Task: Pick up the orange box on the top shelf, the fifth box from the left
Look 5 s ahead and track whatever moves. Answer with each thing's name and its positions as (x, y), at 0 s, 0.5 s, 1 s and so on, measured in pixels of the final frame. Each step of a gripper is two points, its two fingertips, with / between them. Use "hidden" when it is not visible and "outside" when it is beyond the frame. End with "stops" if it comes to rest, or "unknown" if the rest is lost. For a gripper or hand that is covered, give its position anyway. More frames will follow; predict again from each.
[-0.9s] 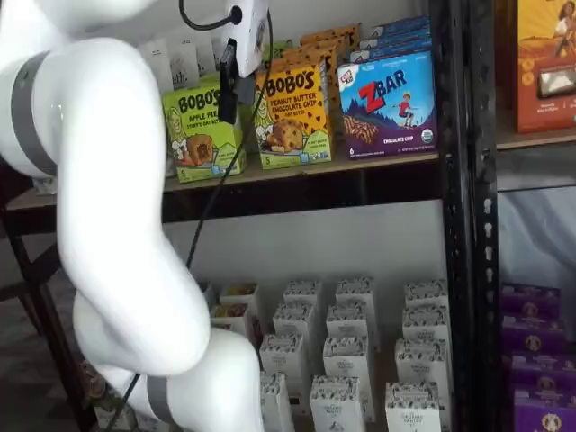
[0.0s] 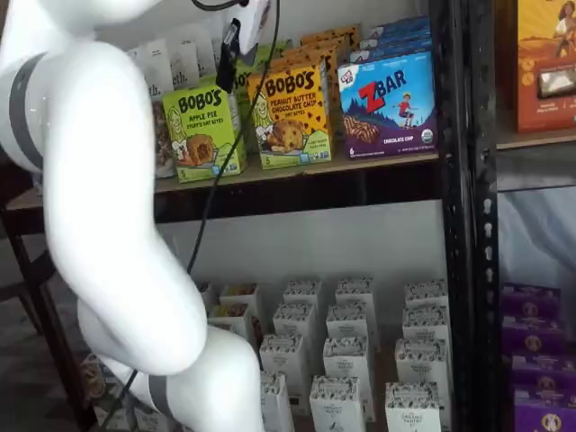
gripper: (226, 87)/(245, 64) (247, 76)/(265, 48) (265, 91)/(281, 63) (268, 99)/(284, 73) (263, 82)/(280, 54) (274, 96)/(289, 67) (279, 104)/(293, 80) (281, 108)/(293, 87) (281, 107)/(290, 91) stops

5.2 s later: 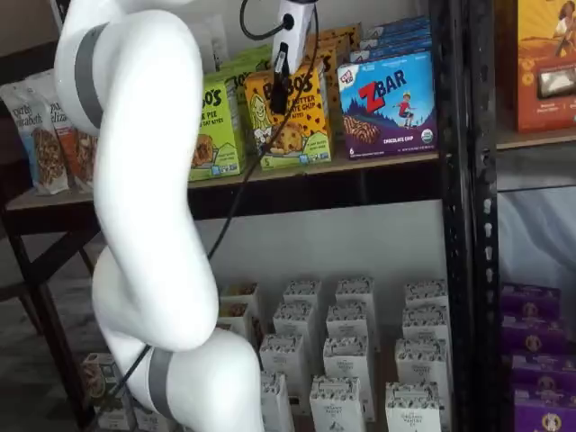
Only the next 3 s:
orange Bobo's peanut butter chocolate chip box: (290, 115) (290, 115) (286, 116) (275, 113) (259, 122) (250, 140) (245, 150)
gripper: (281, 108)/(290, 92) (282, 106)/(287, 97) (278, 105)/(284, 96) (267, 100)/(273, 91) (248, 107)/(255, 99) (237, 128)/(245, 119) (231, 142)/(239, 133)

